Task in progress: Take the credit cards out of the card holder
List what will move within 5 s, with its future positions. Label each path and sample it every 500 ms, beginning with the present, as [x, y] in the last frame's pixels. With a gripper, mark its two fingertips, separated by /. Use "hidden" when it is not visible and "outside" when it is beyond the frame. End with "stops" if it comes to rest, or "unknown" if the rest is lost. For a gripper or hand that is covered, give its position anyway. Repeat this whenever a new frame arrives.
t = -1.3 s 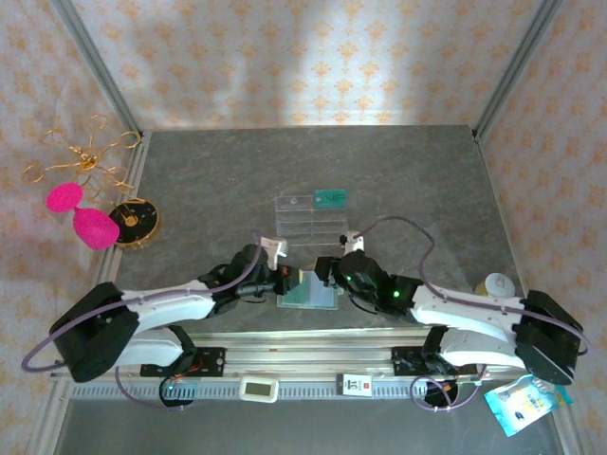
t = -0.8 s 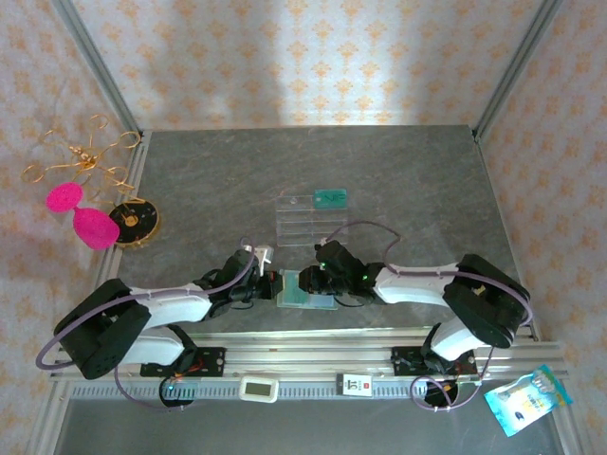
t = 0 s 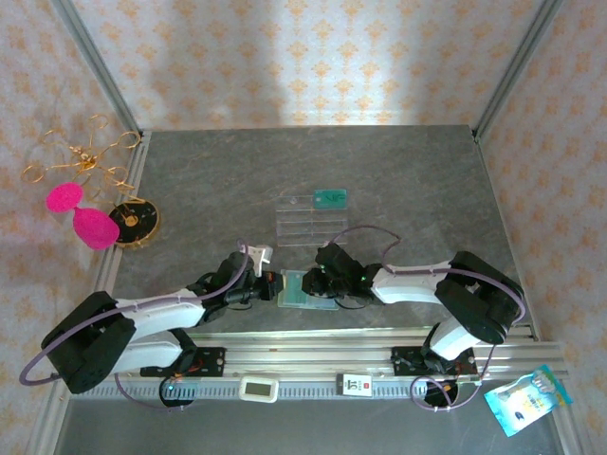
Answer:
teal credit card: [296, 289] [299, 289] [302, 290] [305, 290] [307, 287] [321, 260] [310, 183] [307, 172] [319, 184] [328, 189] [328, 193]
robot's left gripper: [285, 279]/[285, 279] [288, 284]/[288, 284] [285, 287]/[285, 287] [298, 282]/[298, 282] [300, 284]/[300, 284] [297, 281]/[301, 281] [285, 255]/[295, 256] [268, 242]/[279, 242] [264, 235]/[275, 235] stops
robot's right gripper: [305, 284]/[309, 285] [308, 286]/[310, 286] [314, 286]/[314, 286] [315, 288]/[315, 288] [313, 288]/[313, 288] [326, 261]/[326, 261] [313, 171]/[313, 171] [308, 154]/[308, 154] [327, 185]/[327, 185] [334, 184]/[334, 184] [335, 189]/[335, 189]

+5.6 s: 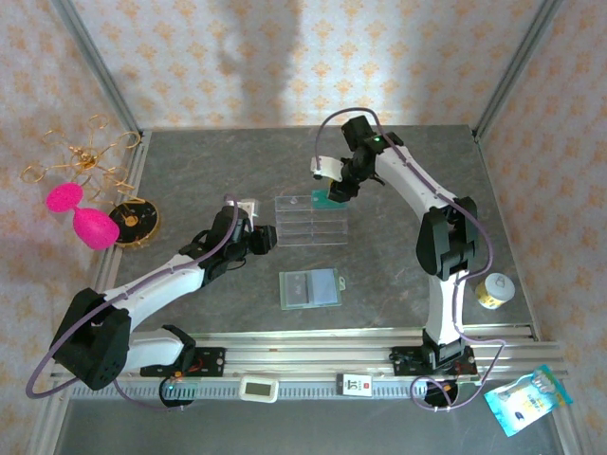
green card holder: [311, 289] [311, 289] [311, 289] [309, 288] [304, 288] [297, 290] stops
robot's left gripper: [263, 232]/[274, 231] [262, 236]/[273, 234] [254, 248]/[264, 246] [251, 255]/[261, 253] [256, 262]/[262, 261] [275, 279]/[275, 279] [306, 282]/[306, 282] [306, 270]/[307, 270] [275, 283]/[275, 283] stops
robot's right gripper: [330, 196]/[331, 187] [303, 181]/[308, 169] [292, 248]/[305, 243] [288, 291]/[301, 284] [292, 284]/[292, 284] [290, 283]/[290, 283] [305, 266]/[316, 265] [319, 263]/[327, 263] [288, 284]/[294, 283] [291, 288]/[297, 288] [297, 287]/[297, 287]

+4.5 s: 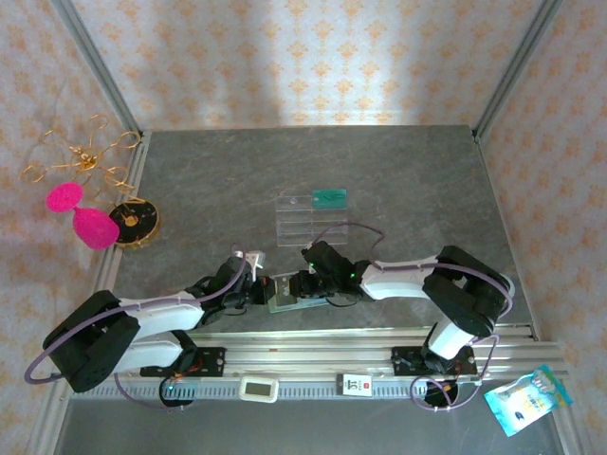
black VIP card: [285, 291] [289, 290] [292, 290] [296, 288] [311, 277] [306, 223] [284, 183] [289, 190] [293, 193] [293, 194] [294, 198]
robot's left gripper: [276, 285]/[276, 285] [277, 284]/[277, 284] [279, 279]/[279, 279] [287, 286]/[287, 286] [288, 285]/[288, 285] [287, 267]/[295, 268] [264, 251]/[277, 251] [245, 240]/[259, 239] stops
robot's right gripper: [291, 288]/[297, 288] [297, 287]/[297, 287] [304, 285]/[304, 285] [301, 285]/[306, 286] [313, 279]/[313, 279] [315, 231]/[315, 231] [291, 182]/[291, 182] [293, 186]/[293, 186] [297, 190]/[297, 190] [296, 190]/[296, 190] [297, 196]/[297, 196]

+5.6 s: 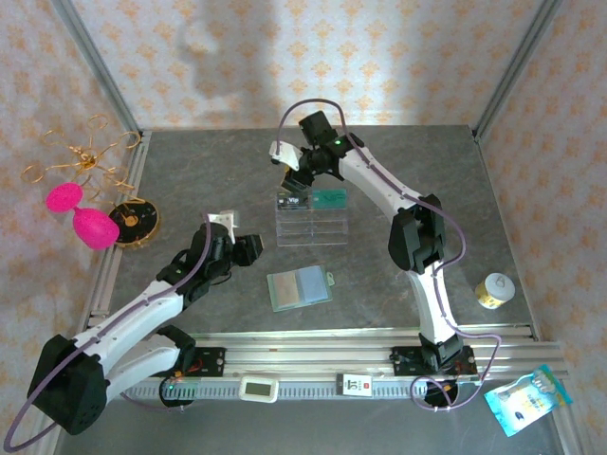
robot's left gripper: [246, 240]/[259, 239] [244, 249]/[255, 246] [244, 262]/[254, 259] [246, 265]/[255, 263] [262, 273]/[262, 273] [285, 281]/[285, 281] [312, 282]/[312, 282] [279, 277]/[279, 277] stops
robot's right gripper: [283, 184]/[286, 173] [276, 197]/[284, 189] [277, 283]/[288, 275] [279, 290]/[288, 284] [283, 284]/[283, 284] [287, 278]/[299, 274] [319, 262]/[332, 262] [283, 276]/[291, 275] [290, 282]/[295, 281] [293, 284]/[293, 284] [304, 285]/[304, 285]

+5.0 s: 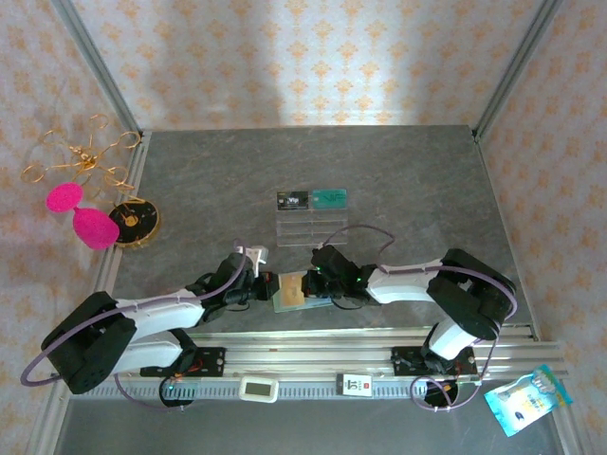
green card holder: [303, 290] [305, 290] [306, 291] [309, 290] [312, 289] [316, 288] stops
gold credit card: [292, 290] [295, 290] [299, 291] [302, 290] [306, 288] [310, 286] [311, 285] [310, 285] [323, 278] [312, 229] [289, 193]
robot's left gripper: [280, 280]/[280, 280] [289, 286]/[289, 286] [289, 286]/[289, 286] [295, 286]/[295, 286] [296, 286]/[296, 286] [299, 284]/[301, 284] [303, 285]/[303, 285] [303, 286]/[303, 286] [302, 286]/[302, 286] [298, 277]/[304, 278] [255, 247]/[268, 246]
robot's right gripper: [304, 285]/[304, 285] [300, 284]/[304, 285] [313, 286]/[313, 286] [305, 286]/[310, 287] [316, 284]/[316, 284] [324, 282]/[324, 282] [318, 281]/[323, 282] [313, 284]/[317, 284] [324, 277]/[324, 277] [320, 242]/[320, 242] [297, 193]/[297, 193]

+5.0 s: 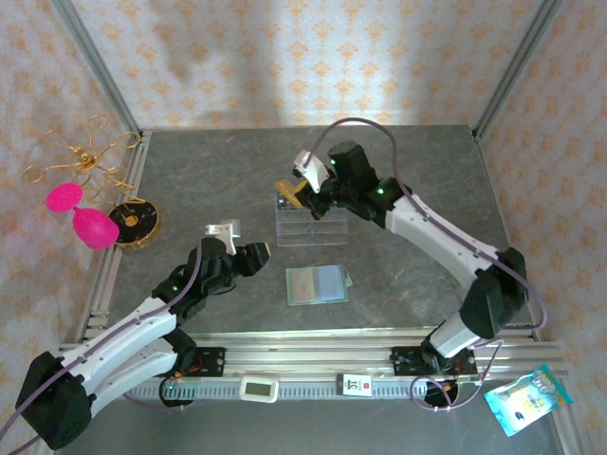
green card holder: [318, 285] [318, 285] [318, 285] [318, 285] [318, 285] [318, 285] [318, 285] [318, 285] [315, 284] [308, 283] [297, 285]
gold credit card: [289, 193] [287, 206] [294, 205] [295, 209] stops
robot's left gripper: [255, 247]/[267, 246] [244, 245]/[257, 242] [246, 243]/[259, 241] [247, 243]/[260, 241] [247, 243]/[260, 241] [249, 241]/[262, 239] [252, 245]/[263, 243] [253, 259]/[262, 256] [254, 263]/[263, 260] [266, 272]/[271, 271] [287, 277]/[287, 277]
robot's right gripper: [296, 193]/[296, 193] [291, 203]/[291, 203] [296, 202]/[296, 202] [298, 207]/[298, 207] [298, 209]/[298, 209] [292, 211]/[293, 200] [277, 207]/[283, 196] [293, 272]/[303, 265] [295, 290]/[306, 283] [294, 282]/[294, 282] [290, 281]/[299, 278]

